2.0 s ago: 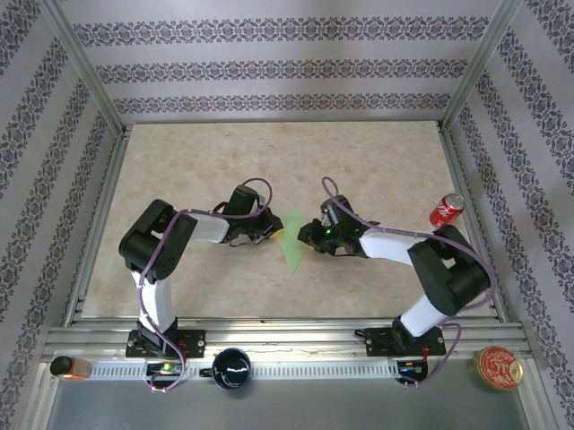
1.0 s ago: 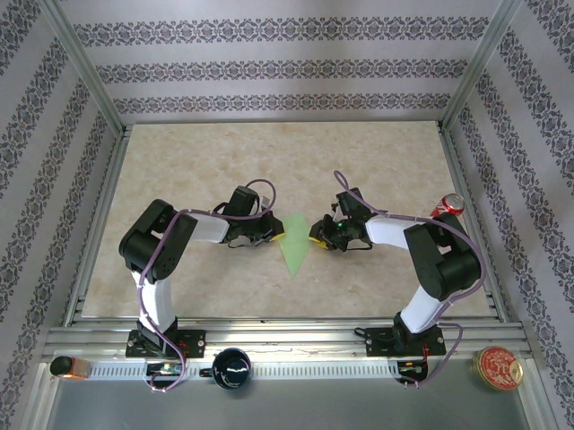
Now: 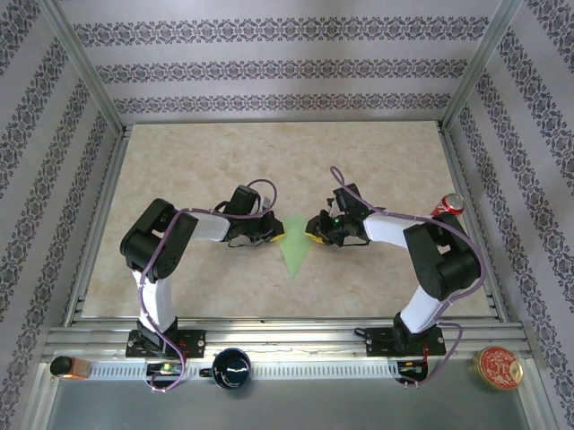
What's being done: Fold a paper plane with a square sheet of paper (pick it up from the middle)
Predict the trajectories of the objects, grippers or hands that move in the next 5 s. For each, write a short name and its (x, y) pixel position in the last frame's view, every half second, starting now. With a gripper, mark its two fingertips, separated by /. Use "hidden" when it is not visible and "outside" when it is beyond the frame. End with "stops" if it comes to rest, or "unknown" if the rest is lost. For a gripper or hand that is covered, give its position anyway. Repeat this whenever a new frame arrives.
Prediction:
green folded paper: (294, 241) (293, 242) (293, 244) (292, 244) (292, 243) (292, 243) (292, 242) (292, 241) (293, 239) (297, 232) (300, 228)
robot's left gripper: (284, 234)/(285, 233) (284, 234)/(285, 233) (285, 234)/(285, 234) (284, 234)/(285, 234) (284, 234)/(285, 234) (285, 234)/(285, 234) (285, 234)/(285, 233) (285, 234)/(285, 233) (282, 229)/(288, 226) (289, 245)/(300, 249) (290, 242)/(300, 252)
robot's right gripper: (306, 232)/(311, 235) (306, 224)/(310, 227) (300, 231)/(305, 233) (301, 233)/(306, 237) (307, 240)/(312, 244) (306, 241)/(311, 245) (300, 230)/(303, 233) (300, 230)/(302, 232) (304, 229)/(304, 230) (309, 227)/(309, 227) (308, 223)/(308, 224)

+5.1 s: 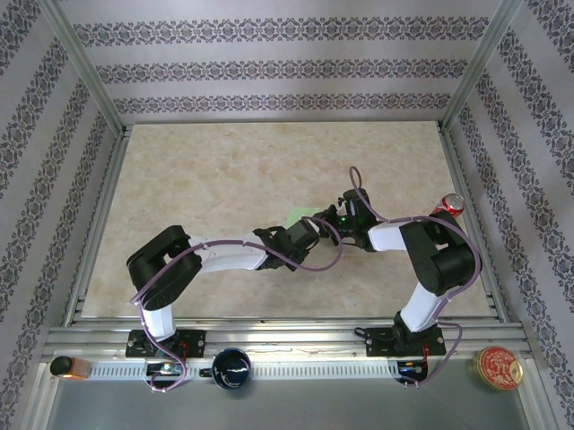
robot's left gripper: (288, 242)/(298, 252) (287, 243)/(293, 250) (286, 244)/(291, 250) (287, 242)/(294, 249) (288, 243)/(293, 249) (289, 246)/(291, 249) (290, 247)/(290, 247) (294, 247)/(294, 247) (300, 244)/(300, 244) (305, 244)/(305, 244) (305, 248)/(305, 248)
robot's right gripper: (308, 223)/(308, 223) (308, 223)/(308, 224) (308, 223)/(308, 224) (308, 223)/(308, 223) (308, 223)/(308, 223) (308, 223)/(308, 223) (308, 221)/(308, 223) (326, 211)/(330, 215) (336, 219)/(341, 224) (323, 229)/(326, 232) (318, 229)/(320, 231)

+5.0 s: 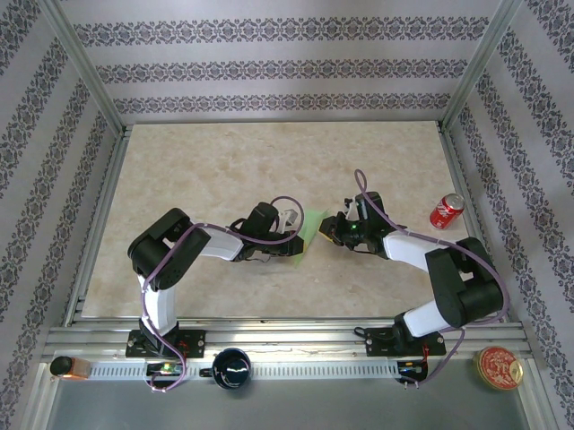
robot's right gripper: (318, 229)/(320, 231) (314, 228)/(316, 230) (313, 227)/(314, 229) (311, 229)/(313, 230) (310, 225)/(311, 227) (313, 224)/(315, 226) (314, 226)/(315, 227) (311, 227)/(312, 227) stops

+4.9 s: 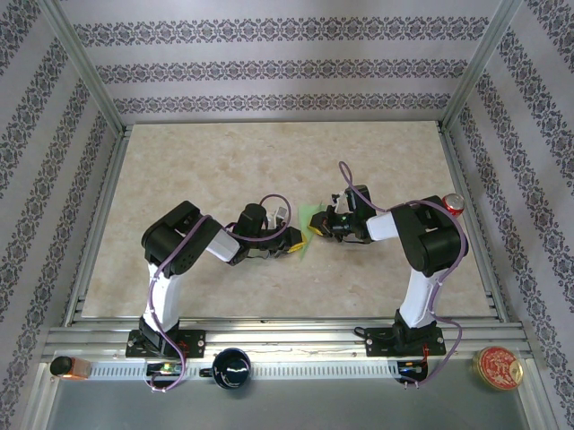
robot's left gripper: (304, 242)/(305, 240) (303, 245)/(304, 244) (301, 248)/(302, 247) (300, 250)/(301, 250) (300, 251)/(303, 250) (300, 253)/(301, 252) (296, 258)/(297, 257) (294, 249)/(294, 249) (314, 241)/(314, 241) (311, 248)/(312, 248) (306, 256)/(306, 256)

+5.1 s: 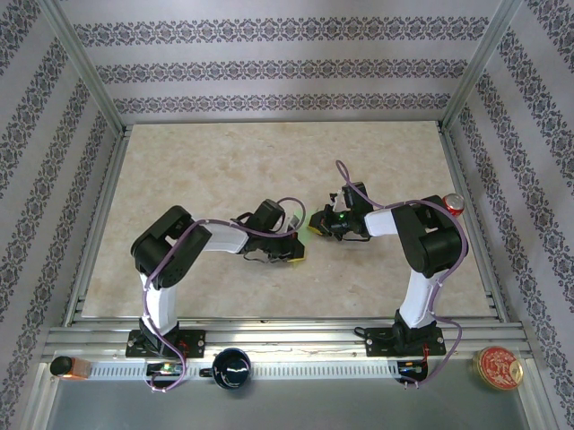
robot's left gripper: (305, 257)/(305, 257) (301, 263)/(302, 263) (301, 264)/(302, 264) (301, 264)/(302, 264) (294, 275)/(294, 275) (298, 257)/(298, 257) (304, 241)/(304, 241) (301, 244)/(301, 244) (298, 249)/(299, 249) stops

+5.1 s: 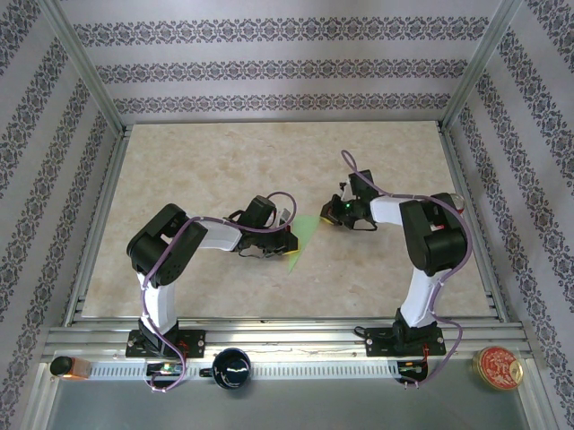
green folded paper: (301, 235) (301, 235) (301, 235) (299, 234) (298, 234) (298, 234) (300, 234) (300, 232) (294, 227) (290, 227) (288, 229)
robot's left gripper: (298, 250)/(298, 250) (298, 249)/(298, 249) (298, 249)/(298, 249) (294, 246)/(297, 245) (283, 242)/(288, 240) (286, 248)/(291, 246) (290, 248)/(292, 247) (295, 245)/(296, 244) (287, 233)/(287, 233) (283, 238)/(283, 238) (281, 240)/(285, 238)
robot's right gripper: (321, 216)/(322, 216) (314, 209)/(315, 209) (319, 218)/(320, 218) (324, 214)/(326, 215) (314, 229)/(317, 230) (313, 229)/(315, 230) (312, 230)/(314, 232) (312, 232)/(315, 235) (309, 224)/(316, 230) (296, 233)/(299, 236) (294, 235)/(295, 235)

